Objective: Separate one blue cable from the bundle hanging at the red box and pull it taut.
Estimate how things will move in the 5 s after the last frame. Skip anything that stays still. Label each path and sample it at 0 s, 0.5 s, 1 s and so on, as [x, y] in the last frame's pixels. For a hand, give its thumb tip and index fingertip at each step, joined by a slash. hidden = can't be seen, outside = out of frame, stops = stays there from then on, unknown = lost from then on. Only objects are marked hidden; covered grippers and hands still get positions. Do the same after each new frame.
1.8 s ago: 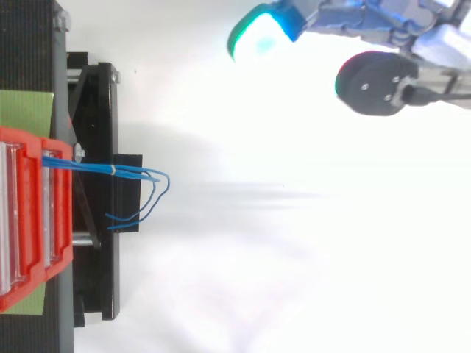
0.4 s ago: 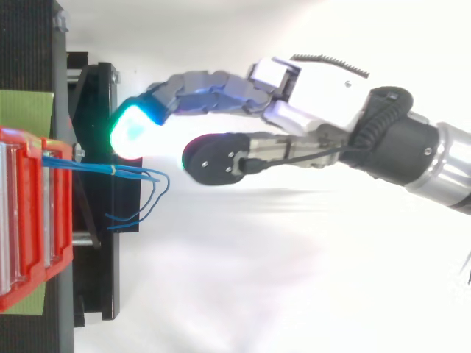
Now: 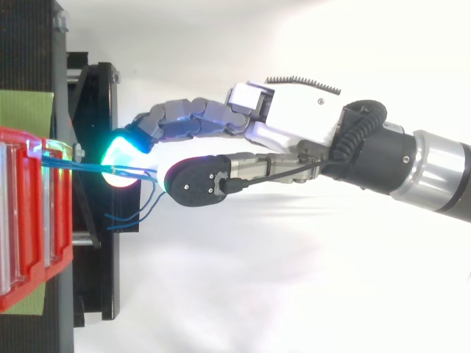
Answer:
blue cable with yellow band: [129, 170] [129, 170] [124, 182] [123, 191] [128, 192] [134, 192] [140, 193] [158, 184] [161, 182] [167, 181] [171, 173]
blue cable: [127, 175] [127, 176] [122, 186] [121, 195] [125, 196] [132, 194] [137, 196] [153, 186] [156, 186] [163, 184] [168, 176]
blue cable: [125, 174] [125, 174] [121, 184] [120, 193] [125, 194] [131, 193] [136, 194] [151, 185] [154, 184] [159, 183] [161, 179]
robot hand: [160, 182]/[115, 185] [157, 194]/[117, 192] [143, 218]/[108, 214] [135, 231]/[106, 230] [137, 232]/[116, 234] [142, 232]/[129, 238] [146, 235]/[138, 243] [145, 204]/[146, 232] [156, 232]/[146, 231] [153, 214]/[148, 232] [159, 218]/[149, 225]

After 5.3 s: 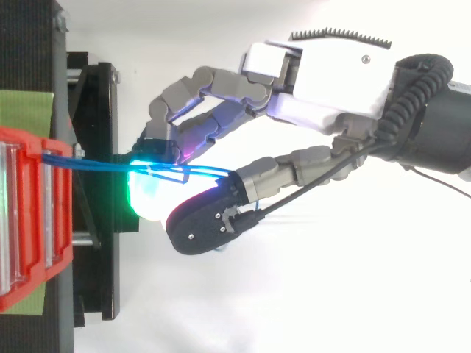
blue cable with yellow band: [173, 168] [170, 151] [169, 141] [168, 137] [167, 133] [167, 128] [169, 123] [168, 118] [170, 115] [172, 114] [176, 118]
blue cable: [169, 171] [166, 154] [166, 145] [165, 140] [164, 137] [165, 132] [166, 126] [165, 122] [167, 119] [169, 118] [173, 122]
blue cable: [162, 176] [162, 156] [163, 150] [163, 148] [163, 146] [165, 143] [167, 138] [166, 136] [168, 137] [169, 137] [172, 145]
robot hand: [166, 234]/[149, 219] [160, 171]/[160, 195] [168, 183]/[160, 184] [167, 183]/[159, 180] [164, 175]/[158, 177] [167, 178]/[158, 173] [170, 178]/[158, 169] [164, 153]/[160, 162] [175, 166]/[165, 158] [177, 169]/[167, 159] [180, 156]/[176, 157]

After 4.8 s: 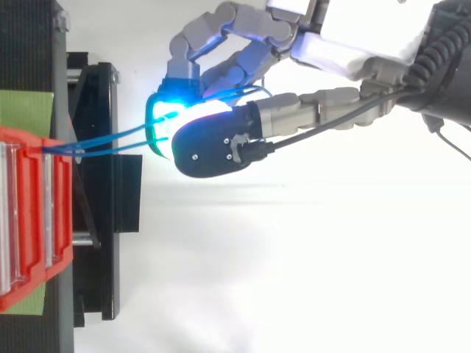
blue cable with yellow band: [173, 114] [180, 125] [179, 114] [177, 102] [178, 103] [180, 109] [178, 106] [179, 115] [180, 129] [182, 135] [189, 135]
blue cable: [171, 118] [177, 129] [176, 118] [175, 107] [176, 107] [177, 111] [175, 110] [175, 119] [177, 131] [178, 137] [181, 138]
blue cable: [169, 138] [175, 155] [175, 148] [175, 140] [175, 135] [175, 130] [174, 127] [139, 171] [126, 188] [132, 175] [130, 173]
robot hand: [171, 152]/[169, 160] [193, 163]/[186, 154] [193, 131]/[187, 141] [193, 98]/[188, 129] [191, 84]/[187, 117] [188, 82]/[184, 108] [194, 100]/[178, 101] [202, 119]/[185, 108] [205, 135]/[191, 124] [204, 144]/[190, 134] [206, 145]/[193, 140]

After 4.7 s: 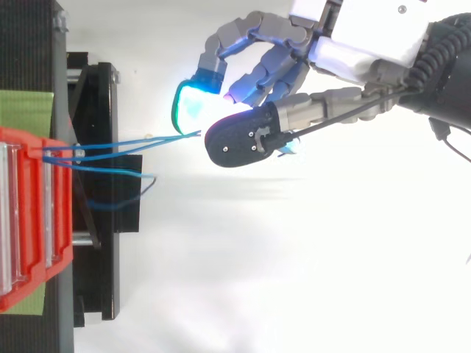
blue cable with yellow band: [183, 136] [194, 134] [200, 134] [190, 140] [190, 151] [191, 150] [189, 142] [188, 135] stops
blue cable: [179, 138] [182, 138] [184, 138] [185, 143] [186, 153] [187, 152] [185, 144] [183, 136] [184, 145] stops
robot hand: [204, 146]/[190, 137] [208, 144]/[195, 143] [212, 146]/[199, 150] [213, 165]/[199, 163] [216, 179]/[204, 181] [215, 184]/[205, 186] [205, 175]/[195, 181] [193, 144]/[190, 173] [198, 172]/[190, 172] [202, 177]/[189, 172] [196, 158]/[190, 172]

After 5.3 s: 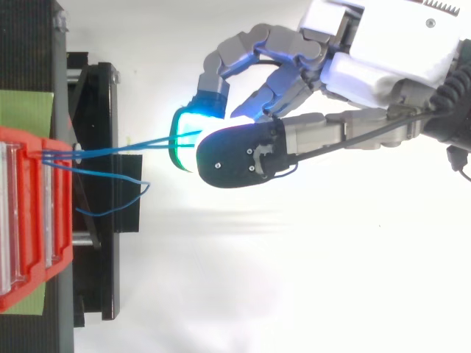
blue cable: [184, 146] [184, 152] [186, 163] [187, 167] [188, 161] [189, 153] [190, 147] [190, 145] [191, 147] stops
robot hand: [195, 160]/[191, 172] [199, 171]/[191, 173] [212, 189]/[197, 173] [217, 184]/[204, 172] [210, 144]/[209, 168] [215, 134]/[215, 160] [221, 134]/[219, 156] [225, 138]/[221, 155] [236, 159]/[224, 152] [233, 136]/[225, 152] [227, 122]/[227, 154]

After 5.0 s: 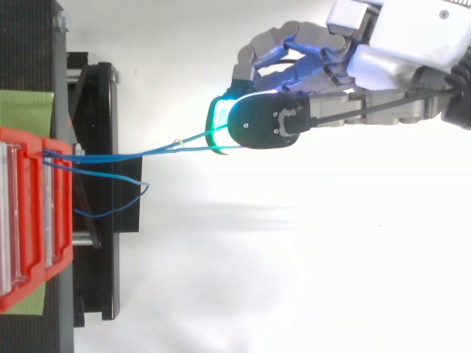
robot hand: [227, 122]/[227, 154] [234, 130]/[232, 156] [242, 137]/[236, 157] [245, 142]/[240, 158] [244, 143]/[241, 158] [247, 138]/[244, 155] [247, 138]/[244, 154] [249, 138]/[246, 155] [251, 136]/[249, 152] [256, 130]/[254, 143] [256, 134]/[254, 144]

